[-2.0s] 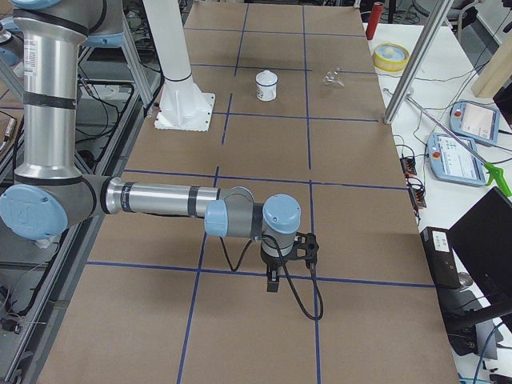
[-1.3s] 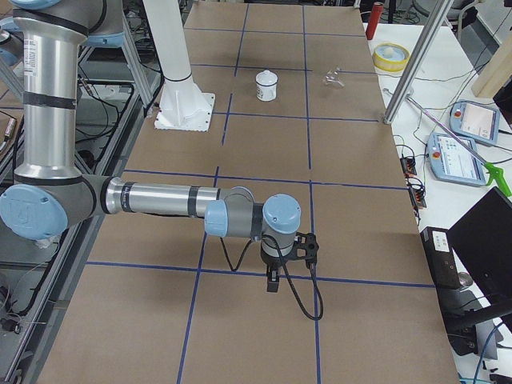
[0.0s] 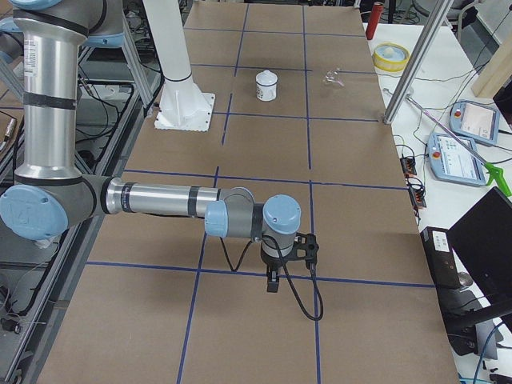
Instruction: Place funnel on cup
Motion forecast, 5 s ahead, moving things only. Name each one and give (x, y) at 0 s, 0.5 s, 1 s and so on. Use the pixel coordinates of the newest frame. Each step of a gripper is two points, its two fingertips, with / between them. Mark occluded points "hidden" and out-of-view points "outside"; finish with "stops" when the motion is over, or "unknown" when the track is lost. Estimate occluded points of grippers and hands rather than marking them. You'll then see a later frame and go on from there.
white round lid with knob: (266, 77) (266, 77) (266, 77) (266, 77) (266, 77) (266, 77) (267, 76) (269, 69) (272, 61) (273, 62) (274, 67)
right gripper (far arm): outside (282, 58)/(282, 53) (276, 66)/(276, 60) (269, 74)/(269, 68) (266, 77)/(266, 72) (266, 77)/(266, 73) (267, 76)/(267, 73) (268, 68)/(268, 64) (270, 59)/(270, 55) (271, 58)/(271, 55) (272, 64)/(272, 61)

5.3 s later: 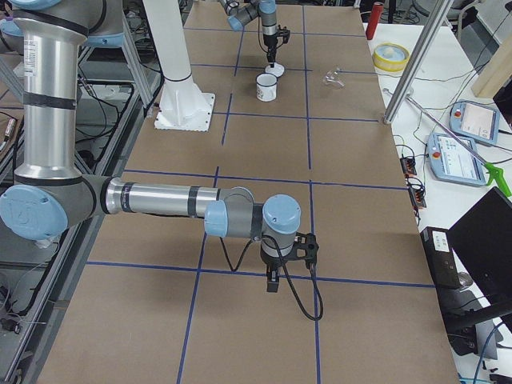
clear funnel: (333, 78) (333, 78) (333, 78) (333, 78) (333, 78) (333, 78) (333, 78) (334, 76) (336, 75) (335, 71) (328, 61)
right gripper (far arm): (272, 67)/(272, 64) (276, 63)/(276, 59) (280, 58)/(280, 54) (288, 58)/(290, 53) (299, 63)/(307, 58) (311, 68)/(323, 62) (325, 70)/(337, 64) (332, 69)/(341, 65) (337, 67)/(343, 64) (339, 63)/(342, 61) (333, 54)/(336, 52)

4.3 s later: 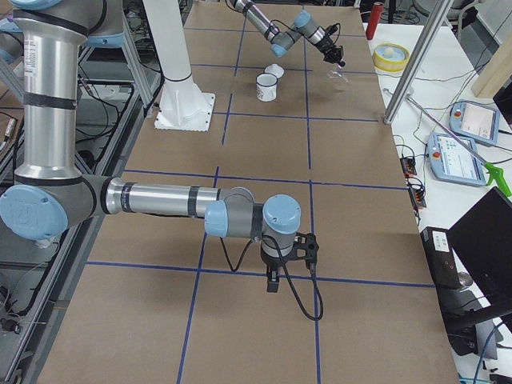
clear funnel: (337, 74) (330, 64) (324, 55) (310, 55) (293, 58) (276, 61) (265, 68) (263, 72) (263, 76) stops
right gripper (far arm): (341, 66)/(344, 64) (335, 57)/(338, 55) (329, 48)/(333, 45) (316, 52)/(319, 49) (301, 60)/(302, 57) (285, 69)/(285, 65) (273, 77)/(274, 74) (272, 81)/(272, 78) (271, 84)/(272, 81) (271, 85)/(273, 82) (278, 68)/(280, 65)

